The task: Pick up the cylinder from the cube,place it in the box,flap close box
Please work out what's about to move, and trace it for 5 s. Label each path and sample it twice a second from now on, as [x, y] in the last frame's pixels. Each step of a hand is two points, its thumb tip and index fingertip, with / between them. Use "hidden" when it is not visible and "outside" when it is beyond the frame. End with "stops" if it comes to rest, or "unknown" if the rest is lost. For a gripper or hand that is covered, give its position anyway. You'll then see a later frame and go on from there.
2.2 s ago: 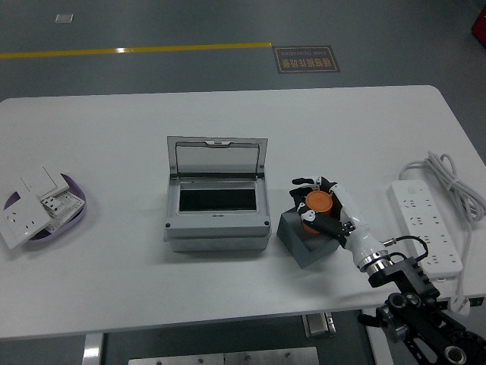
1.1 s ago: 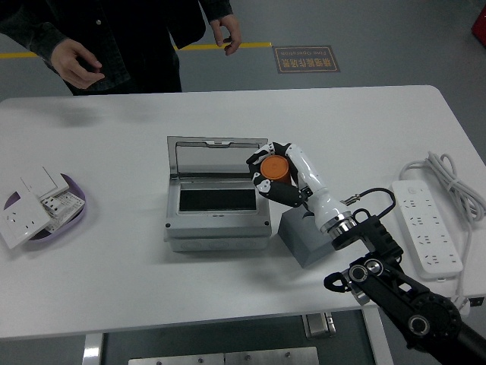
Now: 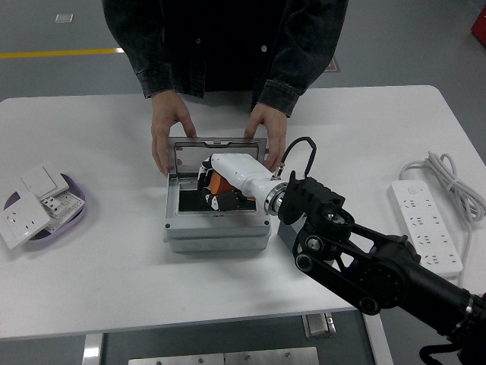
orange cylinder: [230, 187] [231, 193] [237, 201] [234, 202] [220, 199] [219, 202] hidden hidden [216, 196] [217, 195] [216, 202]
gray box with hinged transparent lid: [217, 204] [218, 204] [218, 204] [218, 204] [218, 205] [219, 206] [226, 204] [228, 203] [229, 205] [227, 206] [225, 214]
white and black robot hand: [207, 198]/[200, 181] [205, 202]/[190, 177] [198, 197]/[186, 169] [185, 162]/[179, 132] [205, 146]/[202, 116] [210, 167]/[205, 138] [217, 171]/[212, 142] [219, 169]/[216, 141] [223, 162]/[220, 135] [224, 178]/[220, 152] [222, 191]/[218, 169]
human hand on the left: [193, 137]/[167, 173] [190, 137]/[167, 174] [188, 136]/[167, 174] [187, 134]/[167, 175] [189, 141]/[169, 175] [190, 141]/[169, 176] [194, 143]/[173, 175] [197, 143]/[174, 175] [194, 145]/[174, 176] [196, 141]/[172, 175] [194, 147]/[172, 181]
human hand on the right: [248, 138]/[267, 169] [247, 137]/[266, 172] [241, 151]/[260, 185] [231, 203]/[242, 222] [276, 168]/[274, 183] [203, 195]/[204, 217] [216, 201]/[223, 220] [198, 198]/[195, 218] [278, 157]/[278, 186] [251, 135]/[272, 165] [247, 148]/[279, 171]

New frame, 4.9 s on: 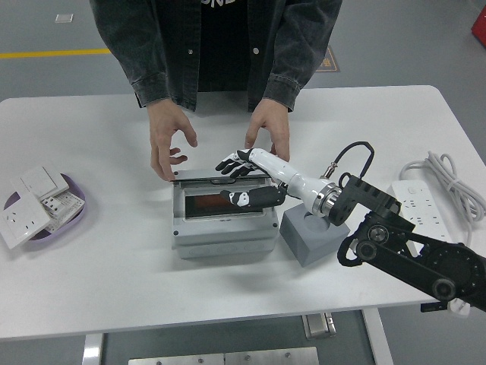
white and black robot hand: [220, 193]/[216, 169] [232, 185]/[226, 168] [244, 194]/[237, 176] [250, 186]/[243, 171] [286, 147]/[273, 117] [389, 122]/[387, 90] [408, 120]/[409, 89] [417, 122]/[418, 90] [422, 126]/[424, 95] stops
human hand on the left: [194, 146]/[172, 179] [194, 151]/[172, 189] [194, 150]/[172, 191] [190, 135]/[166, 169] [13, 35]/[17, 49] outside outside outside outside outside outside
human hand on the right: [248, 148]/[279, 169] [247, 151]/[276, 181] [245, 154]/[273, 185] [248, 150]/[276, 171] [68, 77]/[68, 90] outside outside outside outside outside outside

